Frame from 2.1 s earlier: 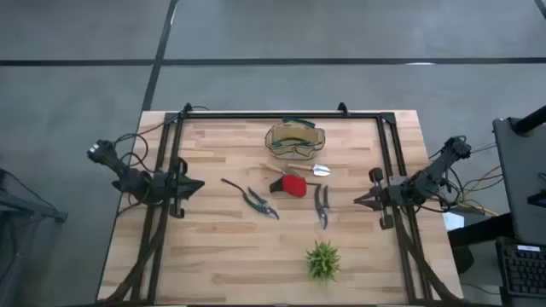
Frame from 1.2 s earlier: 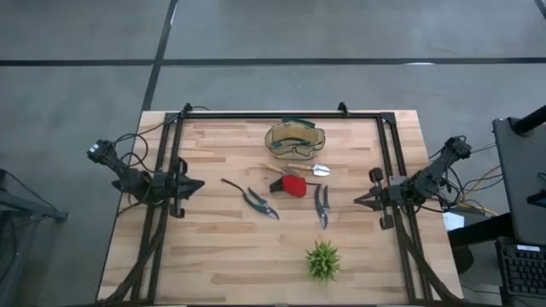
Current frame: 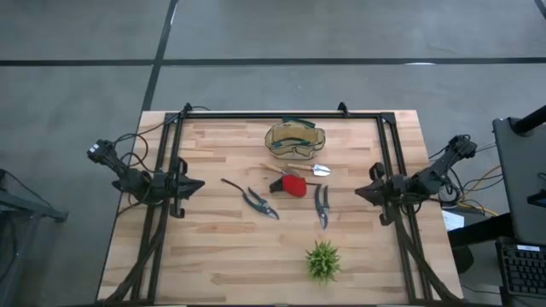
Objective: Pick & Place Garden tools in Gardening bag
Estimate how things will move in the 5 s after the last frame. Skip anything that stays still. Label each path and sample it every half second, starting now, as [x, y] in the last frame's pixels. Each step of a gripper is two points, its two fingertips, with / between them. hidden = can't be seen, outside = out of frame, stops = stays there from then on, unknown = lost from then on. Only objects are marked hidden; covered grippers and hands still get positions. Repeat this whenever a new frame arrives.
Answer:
red spray bottle: [290, 185] [290, 185] [290, 185] [290, 185] [290, 185] [290, 185] [289, 184] [289, 184] [287, 183] [280, 179] [282, 153]
robot's right gripper: [355, 192]/[355, 192] [340, 196]/[340, 196] [328, 196]/[328, 195] [313, 193]/[316, 184] [298, 191]/[305, 176] [293, 191]/[299, 176] [292, 193]/[296, 180] [292, 192]/[296, 181] [291, 190]/[294, 180] [285, 185]/[287, 174] [289, 161]/[292, 151]

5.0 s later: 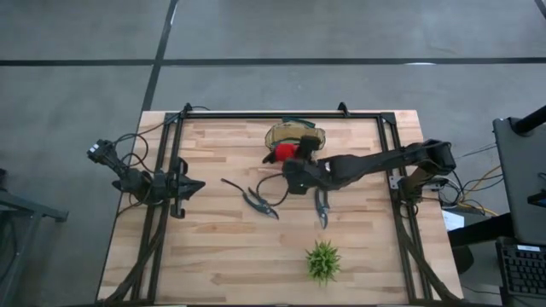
red spray bottle: [282, 153] [286, 146] [289, 138] [291, 133] hidden hidden hidden [293, 142] stops
robot's right gripper: [289, 161]/[292, 151] [298, 142]/[300, 132] [298, 139]/[300, 129] [297, 141]/[299, 128] [296, 143]/[300, 126] [272, 172]/[274, 155] [252, 185]/[255, 171] [255, 189]/[257, 176] [292, 184]/[294, 171] [306, 184]/[308, 173] [305, 187]/[307, 177]

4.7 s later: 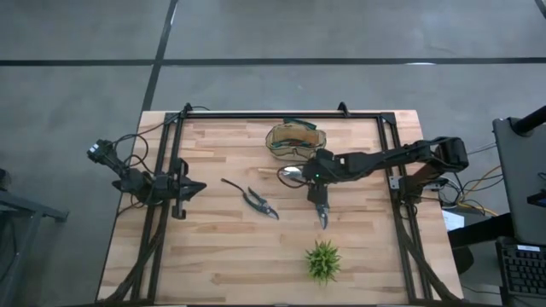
robot's right gripper: [306, 184]/[308, 173] [305, 188]/[306, 178] [305, 187]/[306, 180] [305, 184]/[305, 183] [305, 188]/[305, 188] [297, 193]/[297, 193] [286, 192]/[286, 192] [295, 197]/[295, 197] [304, 202]/[306, 194] [303, 209]/[305, 201] [302, 207]/[303, 201]

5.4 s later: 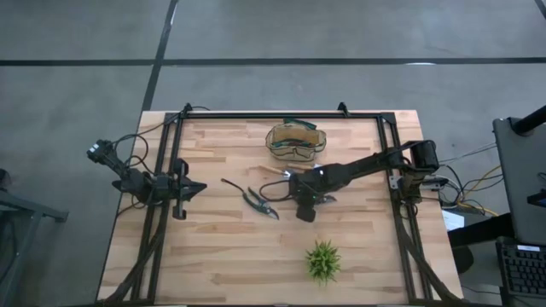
green pruning shears: [311, 197] [307, 187] [315, 168] [327, 146] [328, 138] [319, 136] [322, 139] [325, 141] stops
robot's right gripper: [299, 203]/[299, 202] [288, 198]/[288, 197] [301, 173]/[301, 171] [319, 145]/[320, 144] [322, 136]/[323, 134] [314, 135]/[314, 133] [314, 138]/[315, 136] [320, 140]/[321, 138] [322, 140]/[323, 137] stops

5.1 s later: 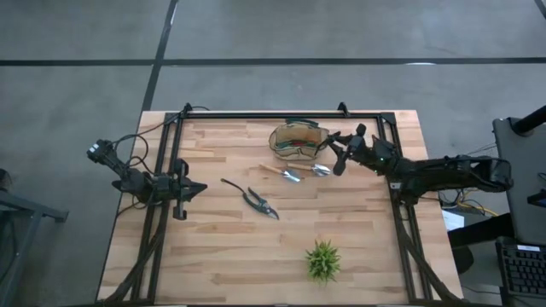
red spray bottle: [302, 144] [307, 141] [309, 140] [313, 135] [317, 130] [317, 130] [317, 130] hidden hidden hidden hidden
green pruning shears: [328, 142] [328, 145] [330, 142] [334, 137] [337, 132] hidden hidden hidden hidden hidden hidden
tan gardening bag: [299, 140] [302, 136] [305, 136] [309, 130] stops
robot's right gripper: [326, 140]/[328, 136] [327, 147]/[327, 145] [326, 144]/[327, 142] [324, 141]/[325, 139] [330, 134]/[334, 129] [323, 137]/[327, 130] [308, 133]/[312, 126] [306, 132]/[309, 126] [307, 135]/[307, 135] [312, 143]/[312, 143] [309, 140]/[309, 138]

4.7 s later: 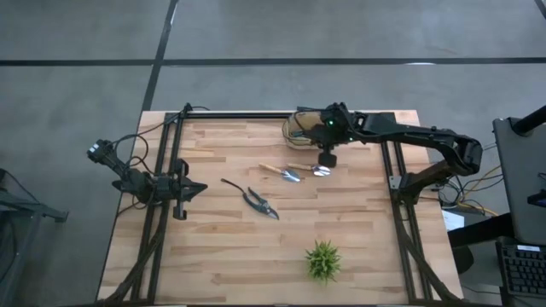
tan gardening bag: [311, 128] [311, 128] [311, 129] [311, 131] [305, 140] stops
robot's right gripper: [311, 143]/[311, 143] [309, 140]/[310, 134] [307, 143]/[307, 140] [309, 148]/[309, 148] [307, 152]/[307, 152] [308, 151]/[308, 147] [287, 174]/[288, 165] [269, 193]/[269, 186] [303, 181]/[303, 181] [342, 183]/[342, 183] [348, 184]/[348, 184]

